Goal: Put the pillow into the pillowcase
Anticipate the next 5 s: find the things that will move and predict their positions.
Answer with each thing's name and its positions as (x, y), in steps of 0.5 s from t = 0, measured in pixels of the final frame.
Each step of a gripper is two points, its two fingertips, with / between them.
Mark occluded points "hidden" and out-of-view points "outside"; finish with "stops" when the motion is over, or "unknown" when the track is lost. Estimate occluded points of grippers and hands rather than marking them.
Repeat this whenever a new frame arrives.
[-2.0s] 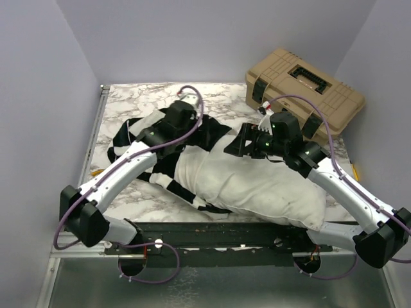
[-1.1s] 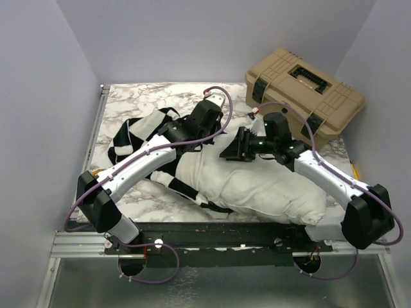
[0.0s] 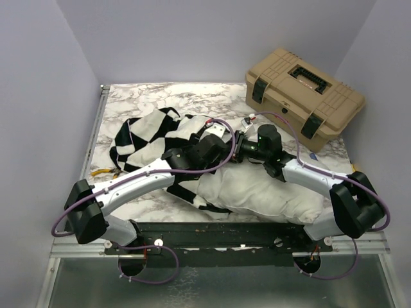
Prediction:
white pillow: (244, 178) (244, 178) (245, 181) (241, 183) (239, 182) (241, 180) (247, 175) (256, 158) (263, 162) (262, 161) (261, 159)
black and white checkered pillowcase: (163, 153) (163, 151) (166, 153) (167, 153) (177, 144) (183, 138) (193, 127) (203, 115) (200, 132) stops
robot's left gripper: (196, 154)/(212, 161) (188, 141)/(188, 141) (216, 147)/(216, 147) (211, 153)/(211, 153) (223, 144)/(223, 144) (241, 175)/(241, 175) (231, 178)/(231, 178) (232, 185)/(250, 193) (173, 159)/(193, 155) (189, 158)/(202, 153) (202, 157)/(202, 157)
robot's right gripper: (212, 153)/(213, 154) (214, 154)/(215, 155) (200, 158)/(202, 161) (191, 169)/(193, 170) (189, 150)/(189, 150) (194, 141)/(194, 141) (202, 131)/(202, 131) (216, 122)/(216, 122) (217, 127)/(217, 127) (215, 124)/(215, 124) (215, 115)/(215, 115)

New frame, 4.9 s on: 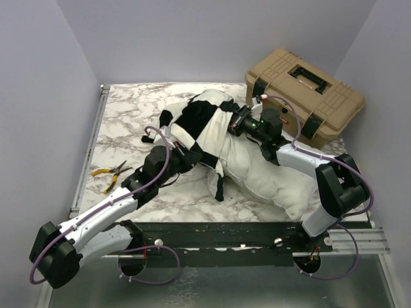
white pillow: (261, 159) (260, 158) (260, 158) (260, 158) (260, 158) (260, 158) (258, 162) (254, 170) (251, 170) (249, 169) (247, 168)
black and white checkered pillowcase: (199, 132) (193, 138) (192, 136) (192, 133) (191, 131) (191, 130) (188, 139) (184, 159) (182, 165) stops
robot's left gripper: (202, 156)/(202, 156) (221, 183)/(221, 183) (231, 188)/(243, 191) (224, 144)/(245, 148) (199, 120)/(219, 124) (218, 120)/(218, 120) (230, 139)/(230, 139) (220, 162)/(236, 170) (199, 148)/(221, 147) (202, 150)/(213, 152) (197, 149)/(197, 149)
robot's right gripper: (215, 117)/(215, 117) (213, 116)/(213, 116) (216, 111)/(216, 111) (218, 114)/(218, 114) (219, 114)/(219, 114) (220, 113)/(220, 113) (214, 117)/(214, 117) (203, 175)/(203, 175) (209, 171)/(219, 173) (228, 159)/(247, 165) (228, 131)/(246, 138)

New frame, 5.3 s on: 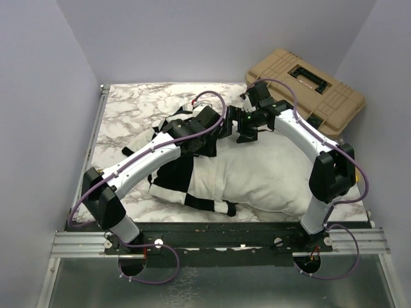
white pillow: (247, 168) (247, 168) (247, 166) (244, 170) (256, 160) (256, 161) (256, 163) (258, 164) (258, 164) (254, 170) (238, 146)
black and white checkered pillowcase: (181, 163) (181, 163) (181, 160) (180, 163) (189, 141) (199, 140) (196, 147) (196, 150) (195, 152) (191, 155) (185, 112)
robot's left gripper: (196, 148)/(206, 149) (205, 137)/(218, 140) (197, 125)/(197, 125) (219, 123)/(219, 123) (251, 119)/(251, 119) (254, 137)/(254, 137) (243, 139)/(243, 139) (231, 131)/(231, 131) (225, 126)/(225, 126) (226, 122)/(226, 122) (247, 102)/(247, 102)
robot's right gripper: (221, 136)/(238, 141) (233, 127)/(250, 133) (219, 127)/(232, 132) (200, 139)/(200, 139) (208, 105)/(208, 105) (209, 107)/(209, 107) (209, 115)/(214, 123) (226, 114)/(233, 126) (231, 124)/(240, 133) (219, 153)/(220, 153) (216, 111)/(216, 111)

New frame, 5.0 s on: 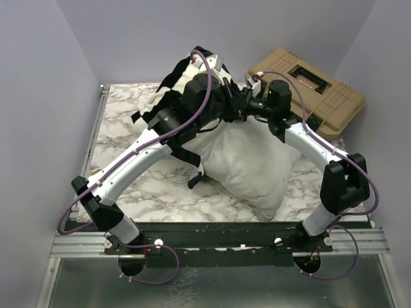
white pillow: (238, 146) (238, 141) (238, 141) (245, 149) (261, 161) (261, 160) (254, 169) (244, 181) (244, 181) (244, 180) (229, 176)
black and white checkered pillowcase: (185, 112) (194, 103) (193, 105) (194, 116) (206, 126) (204, 128) (200, 135) (195, 144) (195, 144) (196, 143) (206, 129)
robot's left gripper: (246, 101)/(246, 101) (271, 125)/(271, 125) (260, 138)/(260, 138) (226, 131)/(226, 131) (232, 110)/(232, 110) (229, 104)/(229, 104) (221, 125)/(233, 123) (196, 99)/(213, 94) (215, 121)/(229, 119) (187, 150)/(203, 144) (188, 173)/(200, 165)
robot's right gripper: (216, 111)/(216, 111) (211, 105)/(211, 105) (208, 105)/(208, 105) (218, 114)/(229, 127) (252, 129)/(271, 136) (262, 119)/(282, 125) (239, 145)/(239, 145) (241, 151)/(241, 151) (227, 147)/(235, 151) (243, 127)/(257, 135) (241, 149)/(253, 159)

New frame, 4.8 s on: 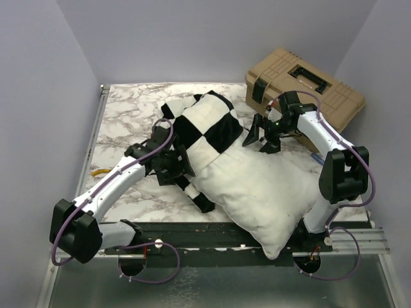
white pillow: (244, 180) (205, 170) (187, 157) (185, 155) (170, 146) (166, 144) (168, 146) (171, 144) (174, 143) (177, 141) (180, 140)
black and white checkered pillowcase: (199, 140) (217, 112) (222, 119) (221, 118) (216, 116) (214, 116) (208, 113) (209, 114) (217, 115) (224, 115) (230, 116)
robot's left gripper: (177, 182)/(194, 174) (186, 113)/(194, 105) (168, 110)/(185, 104) (206, 151)/(228, 156) (189, 139)/(189, 139) (181, 137)/(181, 137) (188, 129)/(188, 129) (200, 119)/(200, 119) (202, 116)/(202, 116) (201, 123)/(201, 123) (202, 123)/(202, 123)
robot's right gripper: (244, 145)/(258, 154) (226, 151)/(236, 162) (258, 128)/(268, 142) (261, 134)/(271, 147) (259, 140)/(270, 151) (234, 136)/(242, 147) (222, 112)/(222, 112) (207, 136)/(207, 136) (238, 113)/(253, 122) (248, 107)/(262, 111) (253, 104)/(253, 104)

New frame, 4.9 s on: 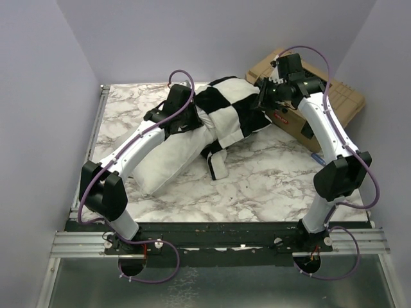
white pillow: (180, 140) (178, 139) (180, 136) (185, 137) (188, 142) (191, 143) (203, 119) (228, 86) (233, 80) (229, 68) (226, 57)
black and white checkered pillowcase: (230, 116) (229, 119) (232, 121) (239, 125) (244, 133) (249, 140) (246, 139) (243, 139) (242, 140) (216, 129) (190, 118)
robot's left gripper: (202, 123)/(202, 123) (198, 125)/(198, 125) (201, 120)/(201, 120) (168, 121)/(191, 119) (115, 170)/(137, 158) (165, 133)/(165, 133) (154, 109)/(171, 97) (145, 134)/(160, 119) (206, 166)/(216, 153) (222, 144)/(222, 144) (195, 65)/(195, 65)
robot's right gripper: (253, 108)/(253, 108) (246, 108)/(246, 108) (242, 111)/(254, 115) (237, 100)/(257, 99) (186, 135)/(205, 129) (173, 141)/(191, 135) (179, 126)/(179, 126) (255, 63)/(255, 63) (255, 70)/(255, 70) (255, 66)/(255, 66) (247, 59)/(247, 59)

